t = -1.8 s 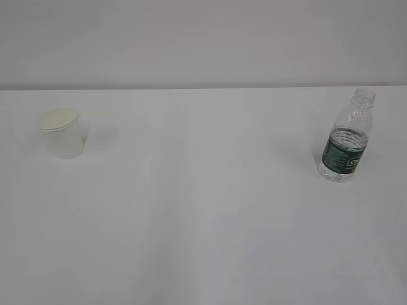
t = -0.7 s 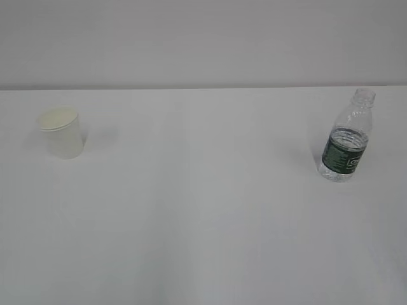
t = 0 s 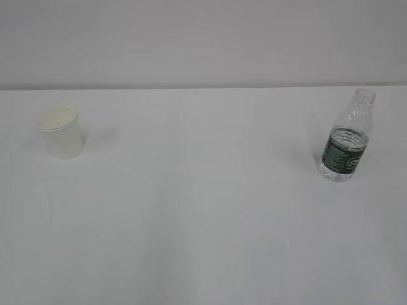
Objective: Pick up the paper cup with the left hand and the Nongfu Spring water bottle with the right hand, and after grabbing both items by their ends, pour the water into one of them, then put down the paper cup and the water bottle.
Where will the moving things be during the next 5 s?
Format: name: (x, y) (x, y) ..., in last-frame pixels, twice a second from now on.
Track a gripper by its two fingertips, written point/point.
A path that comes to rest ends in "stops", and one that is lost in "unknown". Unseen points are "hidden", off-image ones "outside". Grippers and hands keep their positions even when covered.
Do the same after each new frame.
robot's left gripper: outside outside outside outside outside outside outside outside/(15, 95) outside/(35, 109) (3, 107)/(41, 109) outside/(29, 110)
robot's right gripper: outside outside outside outside outside outside outside outside outside (393, 131)/outside (375, 122)/(404, 121)

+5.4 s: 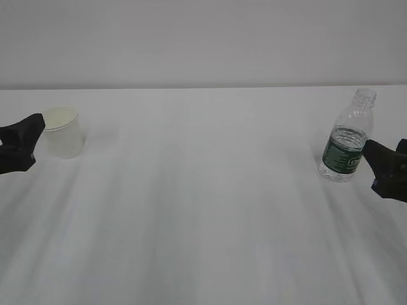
robot's left gripper: (1, 115)/(39, 118) (17, 138)/(52, 141) (25, 144)/(60, 149) stops
robot's right gripper: (367, 147)/(396, 145) (369, 149)/(399, 146) (350, 172)/(377, 170) (337, 168)/(371, 166) (332, 168)/(369, 167) (330, 156)/(365, 156) (328, 144)/(363, 145) (325, 145)/(359, 147) (327, 145)/(360, 147) (330, 145)/(358, 147) (328, 146)/(356, 147)

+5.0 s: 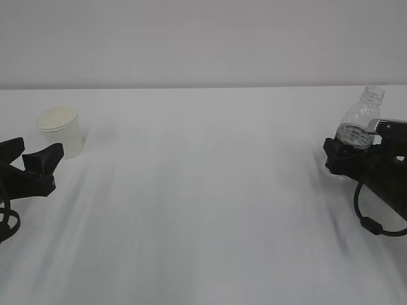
clear water bottle with green label: (354, 135) (353, 135) (354, 134) (352, 135) (350, 136) (349, 137) (354, 132) (358, 129) (357, 128) (355, 127) (354, 126)
robot's left gripper: (27, 144)/(59, 148) (27, 144)/(59, 148) (27, 144)/(59, 148) (27, 144)/(59, 148) (27, 144)/(59, 148) (31, 155)/(62, 159) (33, 157)/(62, 162) (38, 160)/(66, 164) (33, 153)/(64, 155) (37, 158)/(61, 160) (43, 168)/(75, 170)
robot's right gripper: (328, 146)/(356, 147) (328, 146)/(354, 147) (328, 146)/(353, 147) (328, 147)/(352, 147) (325, 150)/(349, 146) (326, 153)/(349, 148) (329, 147)/(354, 142) (332, 146)/(357, 139) (331, 142)/(356, 135) (327, 144)/(352, 136) (324, 145)/(349, 137)

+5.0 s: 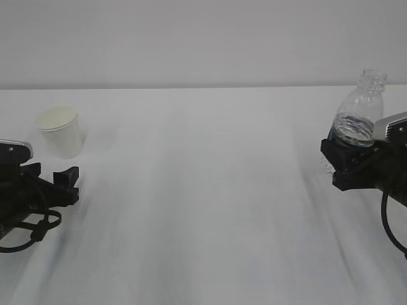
white paper cup: (62, 132) (62, 132) (63, 132) (65, 129) (67, 128) (68, 126) (70, 125) (77, 122) (82, 121) (85, 121) (86, 121)
robot's left gripper: (43, 169)/(75, 172) (36, 156)/(69, 157) (58, 149)/(89, 153) (59, 145)/(89, 148) (55, 140)/(86, 143) (53, 137)/(83, 139) (60, 130)/(89, 134) (67, 127)/(95, 130) (73, 127)/(104, 133) (76, 129)/(104, 134) (75, 121)/(107, 128)

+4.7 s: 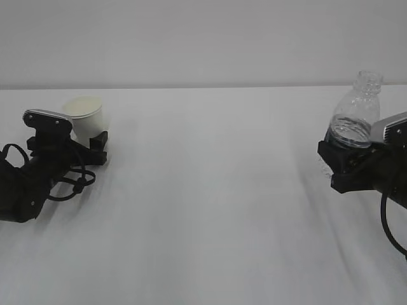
white paper cup: (86, 121) (86, 121) (85, 121) (86, 120) (86, 120) (87, 119) (92, 119) (100, 114) (116, 121) (136, 132) (155, 146)
robot's left gripper: (74, 128)/(106, 135) (75, 117)/(107, 123) (74, 117)/(106, 123) (76, 117)/(108, 122) (78, 117)/(107, 122) (83, 117)/(104, 121) (88, 116)/(108, 121) (92, 106)/(112, 113) (116, 119)/(134, 129) (139, 128)/(157, 139) (159, 141)/(174, 154)

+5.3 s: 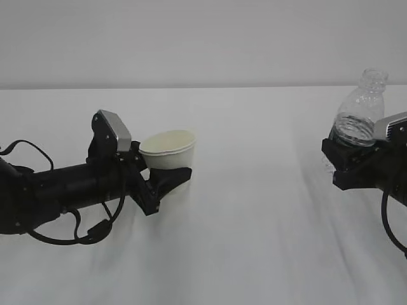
white paper cup: (169, 160) (219, 171) (235, 151) (246, 160) (257, 169) (263, 173) (272, 182) (276, 194) (304, 187) (306, 179) (308, 176)
clear water bottle with green label: (355, 125) (354, 126) (352, 126) (366, 126) (380, 126) (390, 132) (399, 134) (406, 129) (403, 128) (401, 130) (399, 135)
robot's left gripper: (174, 155)/(187, 171) (226, 169)/(238, 189) (243, 148)/(255, 167) (256, 159)/(268, 180) (268, 167)/(280, 189) (270, 168)/(282, 191) (278, 177)/(291, 201) (282, 191)/(293, 218) (311, 183)/(320, 213) (311, 175)/(322, 204) (312, 171)/(322, 200)
robot's right gripper: (325, 145)/(350, 136) (325, 145)/(349, 137) (322, 145)/(346, 136) (333, 137)/(358, 128) (348, 146)/(375, 137) (357, 157)/(385, 147) (370, 155)/(400, 143) (380, 157)/outside (382, 154)/outside (381, 157)/outside (382, 159)/outside

